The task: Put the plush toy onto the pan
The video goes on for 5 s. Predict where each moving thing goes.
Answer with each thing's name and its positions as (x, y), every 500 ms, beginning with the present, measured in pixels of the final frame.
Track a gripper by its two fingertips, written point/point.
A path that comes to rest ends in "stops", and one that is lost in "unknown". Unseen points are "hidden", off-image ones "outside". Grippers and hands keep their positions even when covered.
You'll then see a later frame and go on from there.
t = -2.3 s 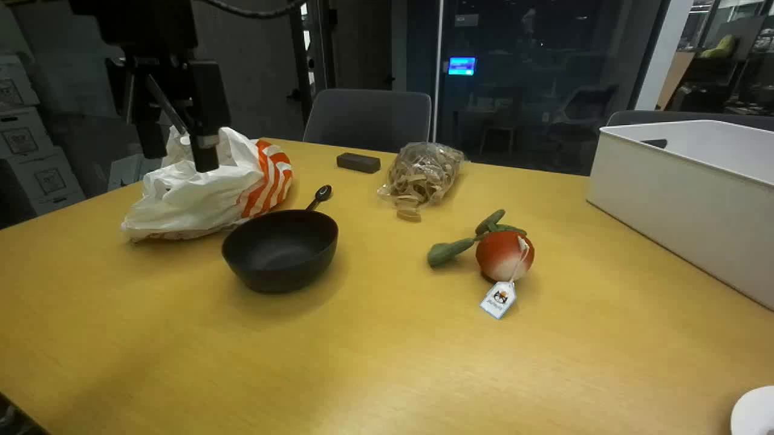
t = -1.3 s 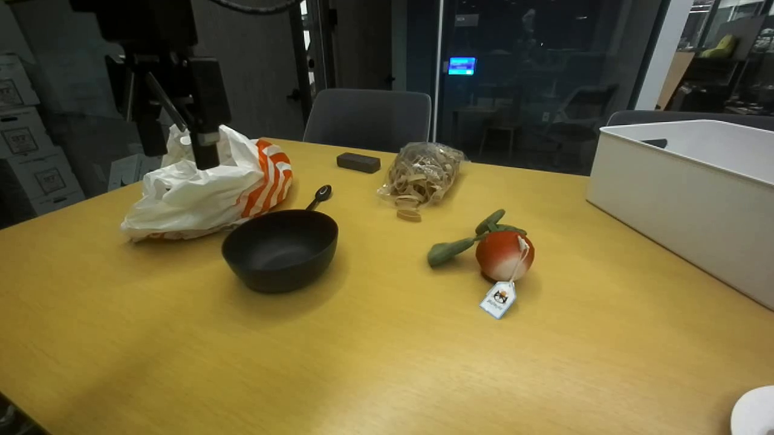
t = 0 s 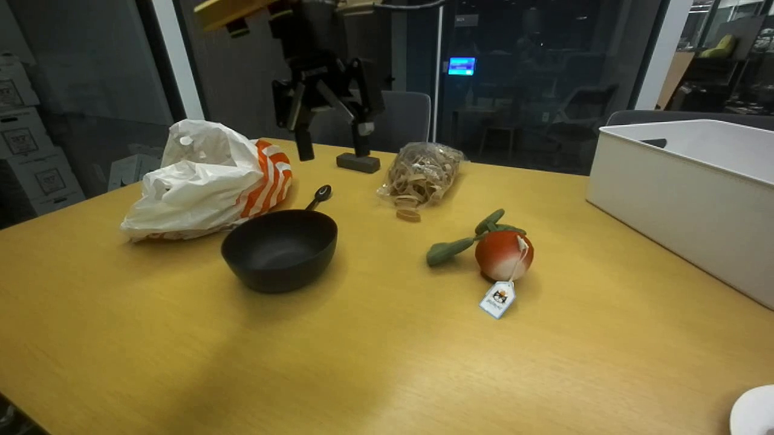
red plush radish with green leaves: (489, 253) (489, 253) (489, 253) (489, 253) (489, 252) (494, 252) (501, 252) (500, 238) (488, 190) (447, 147) (377, 130)
gripper: (364, 156)/(311, 161) (414, 207)/(366, 209) (459, 244)/(415, 241) (464, 244)/(421, 240) (499, 242)/(453, 236) (526, 248)/(482, 240) (534, 254)/(508, 250) (525, 242)/(517, 241) (520, 187)/(510, 188) (479, 134)/(469, 136) (401, 118)/(391, 121)

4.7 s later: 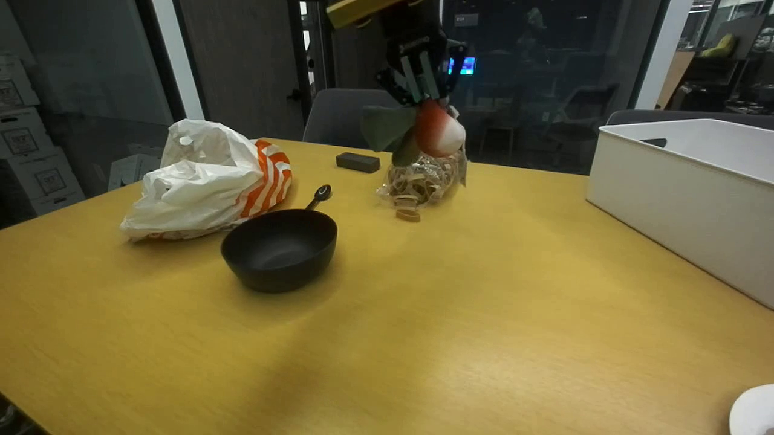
red plush radish with green leaves: (420, 133) (339, 127) (287, 164) (268, 203) (273, 235) (277, 247) stops
gripper: (445, 125)/(435, 127) (363, 115)/(354, 119) (307, 151)/(297, 154) (294, 196)/(278, 201) (318, 194)/(271, 205) (317, 195)/(265, 206) (244, 121)/(191, 132) (194, 96)/(146, 107) (190, 121)/(143, 131) (181, 115)/(130, 124) (180, 129)/(127, 139)

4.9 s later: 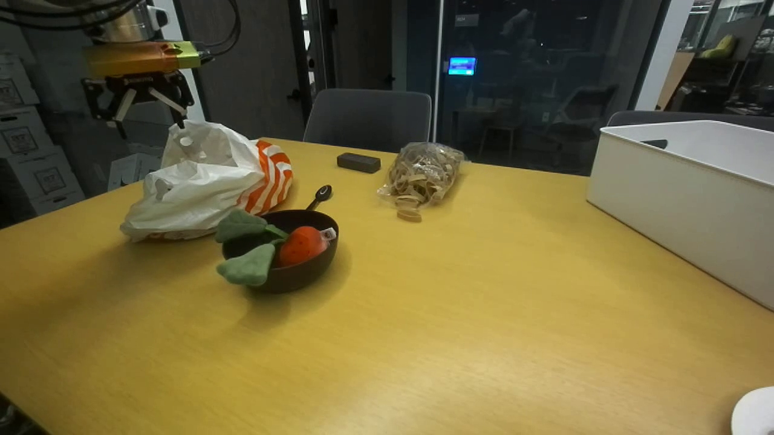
brown plush animal: hidden hidden hidden hidden hidden hidden (183, 150) (193, 129) (207, 124) (223, 133) (240, 142)
gripper: (179, 127)/(127, 137) (188, 156)/(137, 164) (202, 184)/(154, 190) (203, 189)/(178, 192) (196, 187)/(189, 188) (186, 175)/(178, 174) (171, 137)/(163, 137) (181, 105)/(173, 104) (200, 88)/(192, 87) (178, 76)/(169, 73) (234, 98)/(226, 95)

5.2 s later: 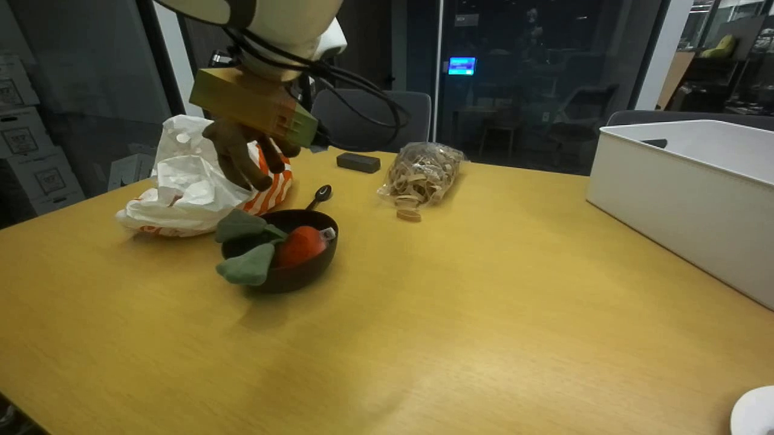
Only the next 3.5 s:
red plush radish with green leaves: (277, 247) (277, 247) (277, 247) (273, 248) (245, 271) (229, 283) stops
brown plush animal: (247, 145) (270, 171) (289, 180) (279, 193) (273, 206) (268, 215) (264, 219) (260, 224)
black bowl-shaped pan: (279, 250) (279, 250) (279, 250) (278, 251) (266, 266) (259, 275) stops
gripper: (255, 110)/(247, 107) (287, 132)/(279, 128) (312, 134)/(306, 129) (291, 153)/(284, 149) (279, 200)/(273, 195) (286, 215)/(267, 198) (306, 207)/(265, 175) (311, 209)/(269, 186)

